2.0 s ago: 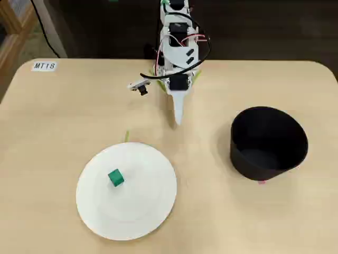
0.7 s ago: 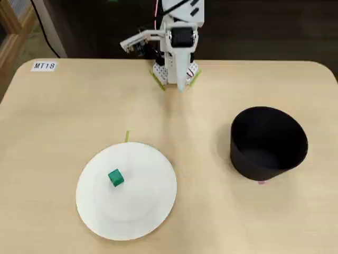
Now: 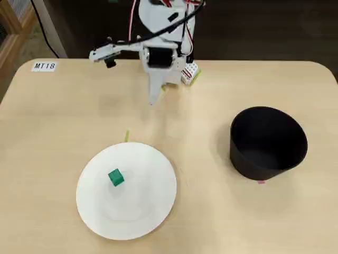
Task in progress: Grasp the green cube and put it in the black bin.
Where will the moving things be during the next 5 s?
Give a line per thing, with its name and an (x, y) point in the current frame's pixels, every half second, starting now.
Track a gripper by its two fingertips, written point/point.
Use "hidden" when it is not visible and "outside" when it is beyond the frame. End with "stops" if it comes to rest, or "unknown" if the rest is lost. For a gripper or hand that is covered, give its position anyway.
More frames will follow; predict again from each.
green cube: (116, 177) (116, 177) (116, 177) (116, 177) (116, 177) (116, 177) (116, 177) (116, 177) (117, 178) (117, 176) (110, 165)
white gripper: (152, 104)/(153, 102) (138, 133)/(139, 131) (129, 159)/(129, 156) (124, 177)/(124, 174) (115, 179)/(115, 174) (121, 183)/(119, 173) (117, 187)/(115, 173) (116, 187)/(113, 173) (116, 187)/(114, 173) (115, 187)/(114, 175) (105, 176)/(108, 166)

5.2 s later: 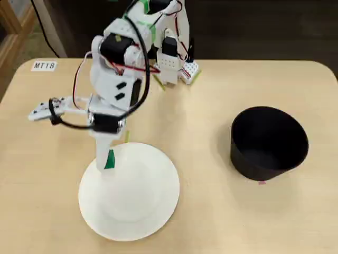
green cube: (107, 160) (193, 121) (264, 108) (276, 123) (266, 149) (251, 164) stops
white gripper: (101, 171)/(106, 162) (189, 132)/(189, 124) (268, 120)/(258, 113) (286, 131)/(268, 124) (275, 138)/(260, 131) (221, 115)/(219, 112) (172, 98)/(172, 96) (175, 111)/(174, 109) (176, 120)/(176, 118) stops

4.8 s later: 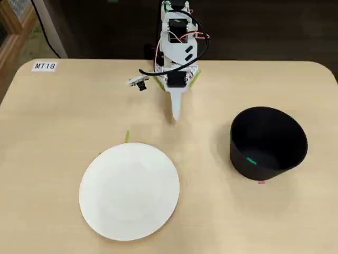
white gripper: (177, 121)/(176, 119) (177, 121)/(176, 119) (177, 122)/(176, 120) (176, 119)/(175, 118) (175, 116)/(173, 116) (176, 114)/(172, 114) (176, 114)/(172, 114) (176, 114)/(172, 114) (182, 119)/(177, 118) (185, 122)/(181, 122) (185, 124)/(182, 122)

